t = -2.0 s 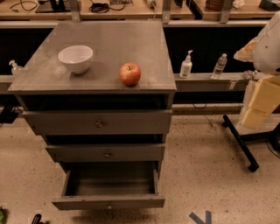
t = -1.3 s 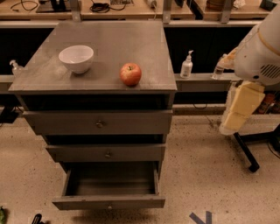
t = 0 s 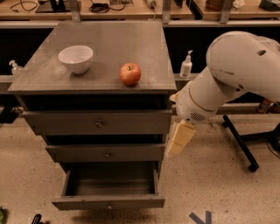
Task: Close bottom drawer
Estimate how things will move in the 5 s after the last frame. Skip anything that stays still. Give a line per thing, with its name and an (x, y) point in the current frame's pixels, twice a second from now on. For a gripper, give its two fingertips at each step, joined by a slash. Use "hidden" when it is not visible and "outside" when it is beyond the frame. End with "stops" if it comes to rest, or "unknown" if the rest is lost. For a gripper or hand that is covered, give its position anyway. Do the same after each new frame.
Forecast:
robot gripper with yellow fingers: (170, 98)/(170, 156) (157, 117)/(157, 171) (143, 141)/(144, 192) (135, 153)/(138, 201) (131, 162)/(136, 207) (129, 172)/(136, 214) (127, 182)/(136, 222) (126, 188)/(136, 222) (126, 197)/(132, 221) (126, 207)/(129, 215) (123, 213)/(125, 217)

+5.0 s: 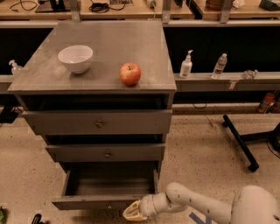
grey drawer with knob: (110, 186) (110, 186) (110, 186) (110, 186) (110, 186) (110, 186) (110, 186) (110, 186) (110, 183) (111, 179) (111, 175)
robot gripper with yellow fingers: (123, 213)/(125, 217) (121, 221)/(122, 222) (119, 222)/(120, 222) (116, 222)/(117, 222) (115, 221)/(115, 222) (114, 221)/(115, 222) (114, 219)/(114, 222) (112, 213)/(113, 216) (112, 206)/(113, 209) (112, 199)/(113, 202) (112, 193)/(113, 196)

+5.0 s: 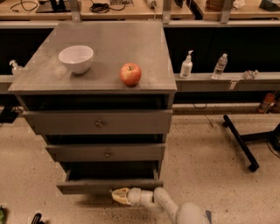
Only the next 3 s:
grey drawer with knob: (111, 175) (111, 174) (111, 173) (111, 171) (112, 169) (112, 167) (112, 167)
robot gripper with yellow fingers: (112, 193)/(113, 196) (113, 190)/(114, 193) (115, 188)/(115, 191) (116, 185)/(117, 188) (118, 182)/(119, 185) (118, 176)/(119, 179) (119, 176)/(120, 179)

